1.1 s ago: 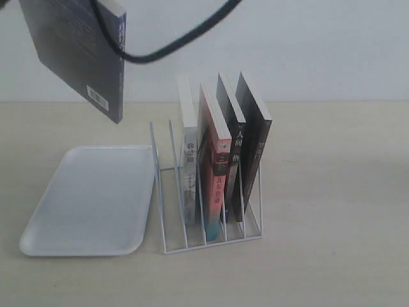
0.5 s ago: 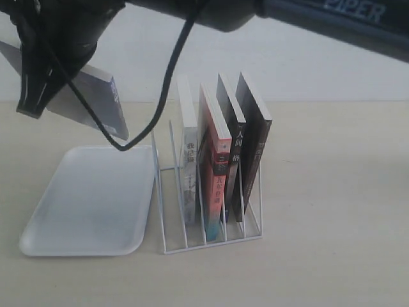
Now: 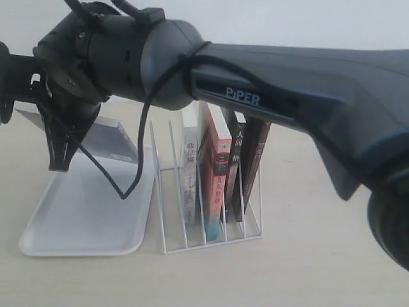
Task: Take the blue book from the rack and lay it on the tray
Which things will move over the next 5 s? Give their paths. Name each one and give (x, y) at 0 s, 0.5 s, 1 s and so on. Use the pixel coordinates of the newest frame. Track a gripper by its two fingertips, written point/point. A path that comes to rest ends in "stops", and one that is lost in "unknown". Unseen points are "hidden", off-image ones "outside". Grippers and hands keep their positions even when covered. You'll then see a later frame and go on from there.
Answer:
blue book: (80, 132) (85, 141) (87, 147) (88, 157) (90, 174) (95, 196) stops
robot's right gripper: (63, 122)/(65, 113) (70, 134)/(71, 126) (69, 142)/(70, 133) (68, 161)/(73, 143) (69, 179)/(81, 139) (53, 141)/(69, 97) (75, 100)/(98, 57) (101, 58)/(101, 57) (101, 50)/(101, 50) (187, 109)/(187, 108) (222, 166)/(222, 166)

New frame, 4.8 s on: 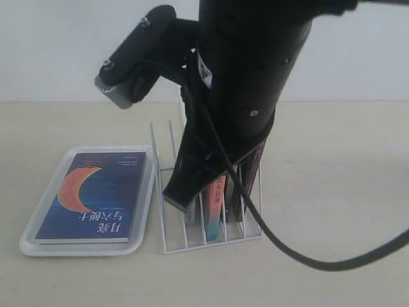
robot's right gripper: (218, 159)/(219, 159) (221, 166)/(221, 166) (203, 75)/(203, 75) (392, 139)/(392, 139) outside outside outside outside outside stops

